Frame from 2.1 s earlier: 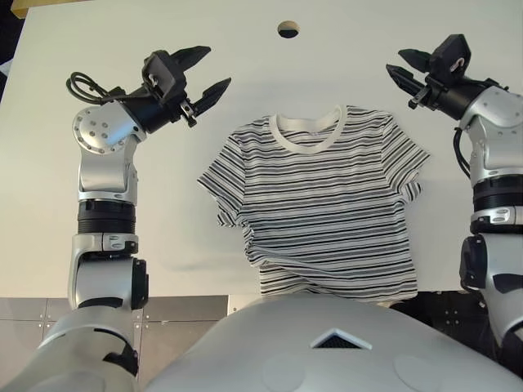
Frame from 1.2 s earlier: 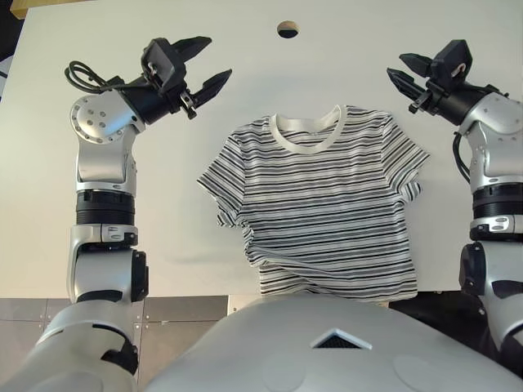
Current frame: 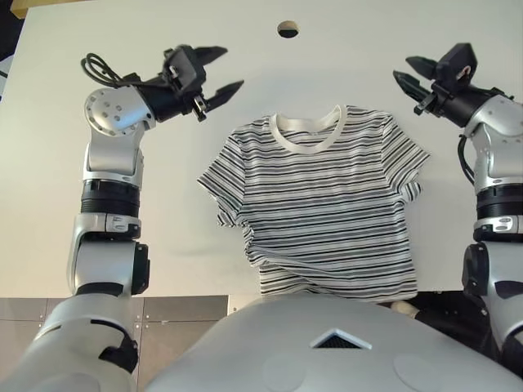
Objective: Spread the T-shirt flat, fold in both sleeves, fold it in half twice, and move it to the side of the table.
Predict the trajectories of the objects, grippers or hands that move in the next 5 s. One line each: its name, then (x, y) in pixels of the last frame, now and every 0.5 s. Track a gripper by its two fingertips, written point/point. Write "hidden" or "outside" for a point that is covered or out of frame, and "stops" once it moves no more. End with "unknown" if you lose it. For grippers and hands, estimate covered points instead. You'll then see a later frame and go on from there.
black and white striped T-shirt: (320, 203) (320, 203) (320, 203) (320, 193) (313, 180) (307, 169) stops
left gripper: (228, 50)/(244, 81) (259, 84)/(266, 113) (270, 133)/(273, 158) (266, 112)/(273, 134) (261, 99)/(267, 118) (254, 80)/(262, 98) (238, 49)/(254, 70) (198, 66)/(213, 85) (192, 97)/(207, 111) (196, 111)/(207, 121) (204, 115)/(209, 119)
right gripper: (405, 59)/(393, 71) (385, 78)/(375, 92) (360, 122)/(354, 136) (369, 117)/(362, 129) (373, 100)/(365, 111) (380, 75)/(371, 86) (394, 34)/(382, 45) (393, 46)/(383, 57) (395, 51)/(385, 62) (400, 51)/(389, 62) (406, 48)/(394, 59)

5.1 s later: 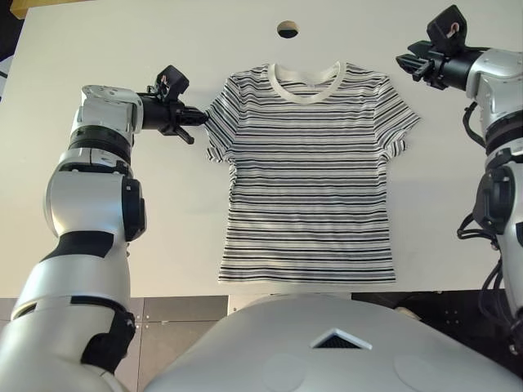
left gripper: (205, 116)/(209, 118) (213, 101)/(217, 104) (221, 87)/(226, 89) (252, 95)/(255, 98) (269, 99)/(275, 106) (271, 74)/(287, 89) (232, 30)/(255, 45) (214, 15)/(239, 31) (214, 17)/(239, 33) (214, 21)/(239, 36) (215, 25)/(239, 40)
right gripper: (407, 47)/(395, 58) (407, 50)/(395, 61) (407, 53)/(395, 64) (407, 55)/(395, 65) (406, 58)/(395, 68) (407, 63)/(396, 72) (412, 88)/(402, 95) (417, 108)/(409, 113) (417, 116)/(410, 119) (417, 99)/(411, 101) (413, 78)/(409, 80)

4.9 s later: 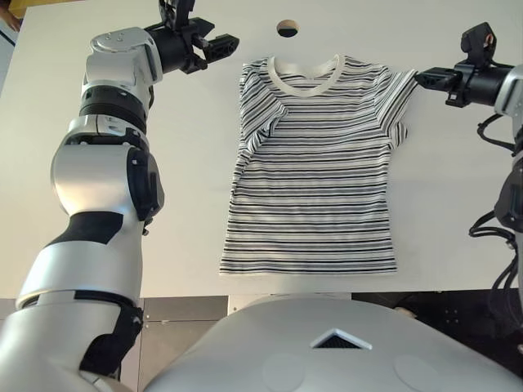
left gripper: (215, 25)/(239, 40) (215, 26)/(239, 41) (216, 28)/(240, 43) (217, 31)/(241, 46) (218, 34)/(242, 49) (222, 28)/(244, 53) (228, 76)/(233, 106) (236, 184)/(219, 202) (244, 220)/(223, 235) (254, 239)/(230, 253) (253, 242)/(233, 254)
right gripper: (418, 76)/(413, 78) (394, 88)/(389, 90) (378, 89)/(373, 90) (369, 95)/(364, 97) (360, 99)/(353, 103) (375, 56)/(363, 62) (405, 53)/(396, 69) (395, 156)/(395, 187) (389, 204)/(393, 233) (382, 222)/(390, 250) (376, 231)/(386, 254)

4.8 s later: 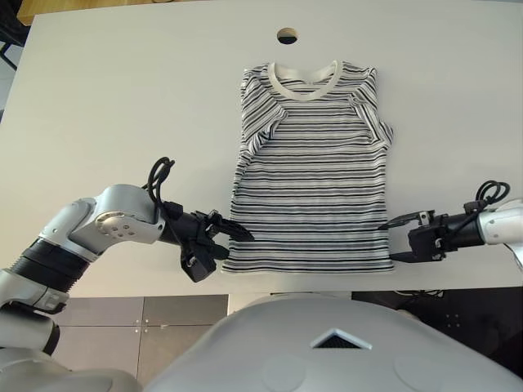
black and white striped T-shirt: (310, 171) (311, 170) (311, 170) (311, 190) (312, 177) (311, 150) (310, 139) (312, 132) (315, 122) (317, 117) (317, 117)
left gripper: (254, 239)/(230, 254) (251, 246)/(237, 255) (248, 253)/(244, 256) (244, 277)/(241, 280) (249, 227)/(246, 230) (246, 134)/(245, 137) (243, 93)/(244, 97) (240, 91)/(246, 92) (233, 93)/(245, 91) (224, 91)/(239, 82) (200, 2)/(231, 14)
right gripper: (377, 229)/(388, 256) (376, 236)/(384, 251) (375, 243)/(379, 246) (376, 265)/(380, 269) (386, 224)/(389, 228) (392, 136)/(393, 141) (386, 97)/(385, 101) (389, 81)/(385, 80) (400, 57)/(393, 48) (409, 52)/(400, 39) (339, 73)/(319, 91)

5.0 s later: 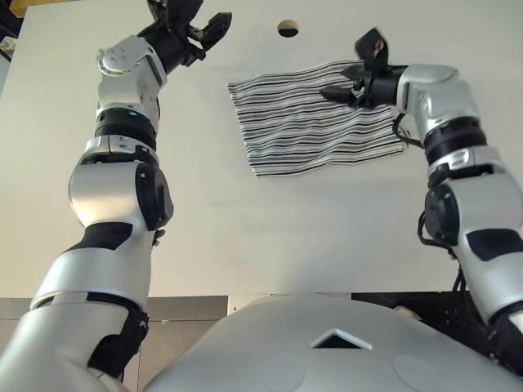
black and white striped T-shirt: (317, 117) (316, 119) (340, 157) (372, 152) (382, 149) (362, 149) (342, 149) (335, 146) stops
left gripper: (200, 2)/(231, 14) (218, 0)/(250, 19) (226, 0)/(257, 18) (228, 0)/(259, 15) (230, 0)/(262, 12) (231, 0)/(264, 11) (233, 0)/(267, 9) (237, 0)/(269, 6) (243, 14)/(252, 57) (251, 138)/(237, 162) (262, 170)/(244, 188)
right gripper: (339, 73)/(319, 91) (321, 107)/(308, 134) (329, 140)/(337, 166) (389, 99)/(390, 129) (410, 74)/(407, 107) (372, 74)/(371, 110) (334, 74)/(335, 113) (317, 61)/(314, 104) (381, 49)/(380, 94) (390, 134)/(395, 171) (393, 168)/(403, 199)

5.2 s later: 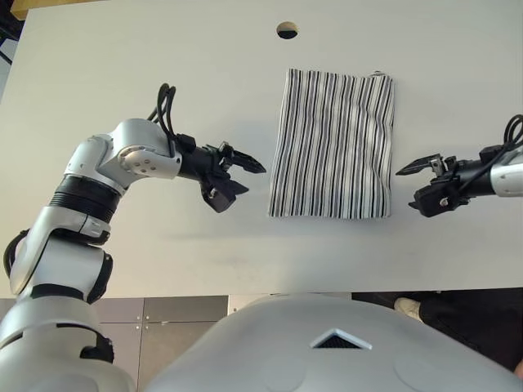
black and white striped T-shirt: (334, 145) (334, 145) (334, 146) (334, 147) (333, 148) (324, 176) (321, 183) (321, 158) (316, 139) (313, 132) (309, 125)
left gripper: (266, 171)/(249, 189) (281, 174)/(262, 193) (293, 183)/(275, 197) (287, 190)/(277, 196) (282, 191)/(279, 194) (269, 205)/(266, 208) (266, 189)/(264, 193) (270, 148)/(269, 152) (259, 123)/(262, 126) (240, 80)/(250, 81) (221, 37)/(239, 36)
right gripper: (395, 174)/(408, 203) (385, 171)/(398, 200) (374, 176)/(388, 198) (368, 191)/(379, 199) (372, 195)/(376, 198) (377, 208)/(380, 212) (382, 193)/(383, 197) (379, 139)/(379, 144) (367, 106)/(365, 111) (359, 90)/(351, 95) (351, 74)/(337, 78)

